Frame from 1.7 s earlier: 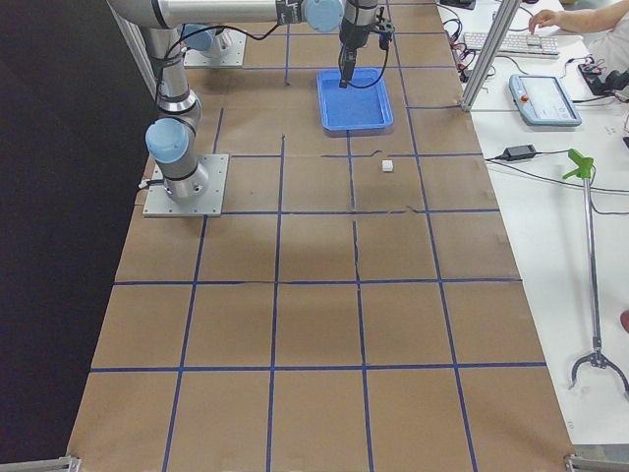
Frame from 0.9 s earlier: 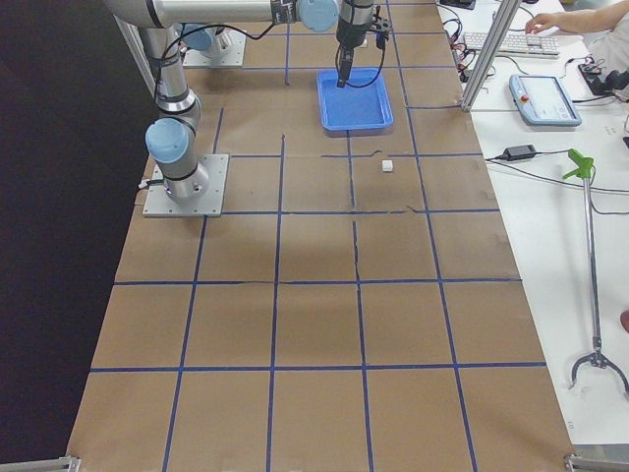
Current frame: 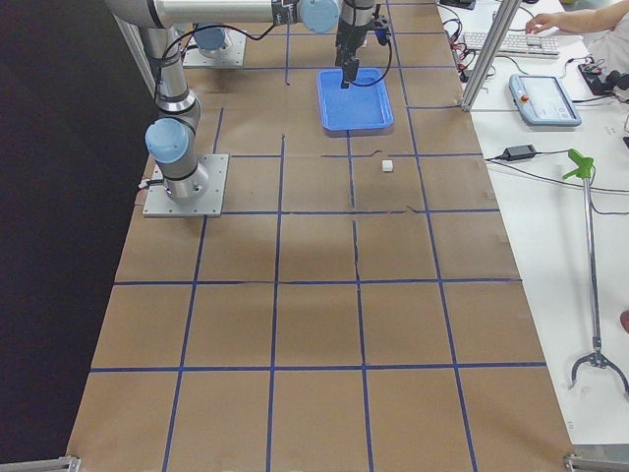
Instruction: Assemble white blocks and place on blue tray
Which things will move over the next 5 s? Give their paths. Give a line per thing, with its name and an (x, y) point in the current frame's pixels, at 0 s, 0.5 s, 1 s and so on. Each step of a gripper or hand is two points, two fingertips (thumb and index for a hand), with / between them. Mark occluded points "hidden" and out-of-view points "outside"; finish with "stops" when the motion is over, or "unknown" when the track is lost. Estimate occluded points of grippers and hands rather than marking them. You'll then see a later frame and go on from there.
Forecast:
white block: (365, 42) hidden hidden hidden hidden (365, 42) (365, 60) (357, 77) (352, 87) (348, 95) (347, 97)
right gripper: (345, 88)/(343, 77) (364, 91)/(347, 79) (384, 95)/(355, 86) (406, 105)/(374, 104) (409, 123)/(377, 122) (411, 142)/(379, 139) (406, 162)/(376, 159) (402, 169)/(375, 166) (398, 169)/(377, 167) (393, 168)/(381, 166) (394, 165)/(384, 164)
left gripper: outside outside outside outside outside (364, 43)/(366, 39) (361, 61)/(367, 58) (352, 77)/(361, 75) (347, 86)/(357, 85) (343, 93)/(354, 93) (336, 75)/(344, 73)

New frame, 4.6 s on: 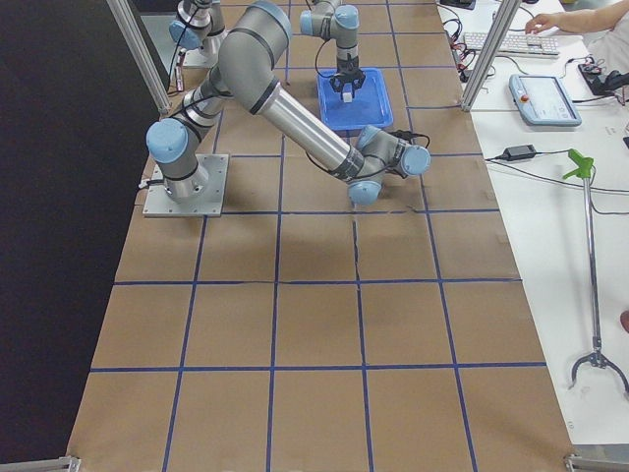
right gripper: (392, 167)/(382, 166) (394, 164)/(384, 163) (396, 161)/(386, 160) (398, 158)/(388, 157) (393, 137)/(383, 136) (378, 117)/(368, 116) (365, 100)/(355, 99) (359, 100)/(350, 99) (354, 99)/(344, 98) stops
left gripper: (342, 95)/(353, 95) (333, 67)/(340, 65) (324, 39)/(328, 35) (315, 10)/(316, 5) outside outside outside outside outside outside outside

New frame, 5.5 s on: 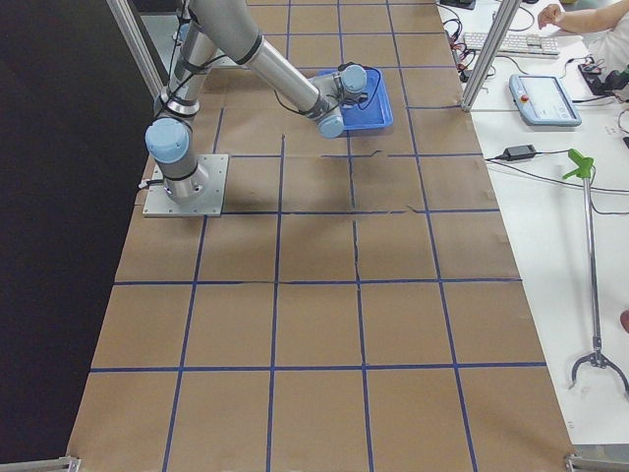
right gripper: (352, 96)/(342, 95) (352, 96)/(342, 95) (352, 96)/(342, 95) (352, 97)/(342, 96) (352, 97)/(342, 96) (352, 97)/(342, 96) (353, 97)/(341, 96) (355, 97)/(340, 95) (361, 99)/(345, 94) (368, 103)/(353, 94) (369, 101)/(357, 91)
human hand: (544, 24)/(540, 28) (544, 23)/(539, 26) (541, 23)/(534, 25) (541, 22)/(534, 23) (541, 21)/(535, 21) (541, 21)/(536, 21) (540, 22)/(535, 22) (540, 22)/(535, 23) (537, 21)/(530, 21) (532, 20)/(524, 15) (534, 20)/(527, 16)

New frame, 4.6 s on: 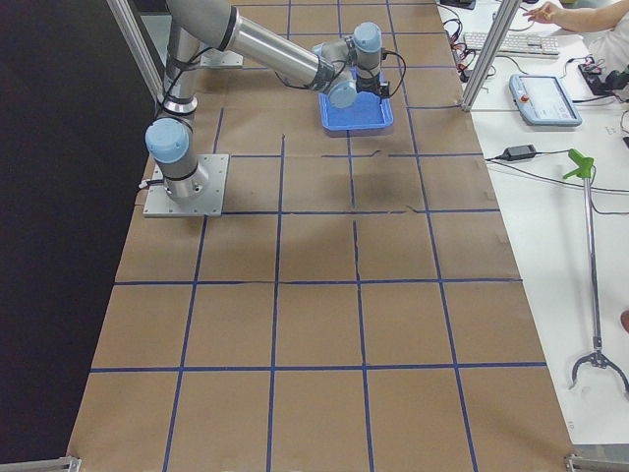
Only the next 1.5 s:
right gripper: (370, 104)/(356, 94) (369, 100)/(358, 90) (368, 96)/(360, 85) (359, 87)/(356, 76)
human hand: (531, 20)/(523, 14) (536, 20)/(529, 17) (541, 21)/(535, 20) (543, 22)/(537, 22)

